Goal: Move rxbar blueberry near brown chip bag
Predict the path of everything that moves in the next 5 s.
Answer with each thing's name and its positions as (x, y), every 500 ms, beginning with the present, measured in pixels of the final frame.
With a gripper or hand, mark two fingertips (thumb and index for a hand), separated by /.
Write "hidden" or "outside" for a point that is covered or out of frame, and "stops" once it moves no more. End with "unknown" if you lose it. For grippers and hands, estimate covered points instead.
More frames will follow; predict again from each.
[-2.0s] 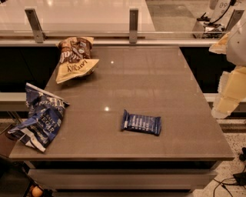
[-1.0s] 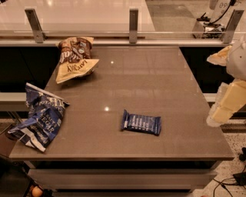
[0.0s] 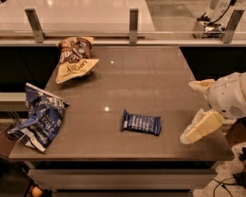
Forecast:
blue rxbar blueberry bar: (141, 123) (141, 123) (141, 123) (141, 123) (141, 123) (141, 123) (141, 123) (142, 122) (144, 121) (152, 110) (156, 93)
robot gripper: (183, 140)/(190, 84) (170, 144)/(180, 90) (161, 145)/(173, 93) (155, 145)/(166, 96) (150, 145)/(160, 99) (147, 141)/(157, 101) (146, 134)/(153, 105) (146, 127)/(151, 112) (148, 126)/(153, 112) (156, 114)/(161, 100) (161, 96)/(166, 83)
human hand on the right: outside outside outside outside (238, 51)/(231, 47) (235, 47)/(231, 42) (233, 48)/(231, 45) outside (244, 76)/(238, 78) (238, 71)/(236, 77) outside

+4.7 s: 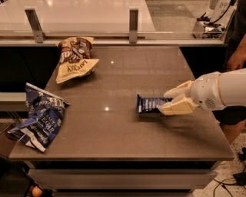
blue rxbar blueberry bar: (155, 105) (157, 87) (153, 69) (145, 56) (136, 49) (130, 48) (125, 52) (121, 58) (115, 61) (111, 61) (109, 62)
robot gripper: (159, 109)/(164, 95) (162, 89)/(167, 78) (158, 71)/(165, 61) (151, 57)/(158, 48) (140, 50)/(148, 42) (134, 48)/(141, 41) (129, 48)/(135, 43) (123, 49)/(130, 45) (117, 51)/(123, 47) (113, 52)/(119, 47) (111, 52)/(117, 48)
human hand on the right: (235, 71)/(232, 76) outside outside (241, 75)/(236, 76) (244, 75)/(238, 77) (242, 76)/(236, 77) outside outside outside outside outside
human hand on the left: outside outside outside outside outside outside outside outside (154, 4)/(151, 7) (165, 6)/(162, 10) (182, 9)/(179, 13)

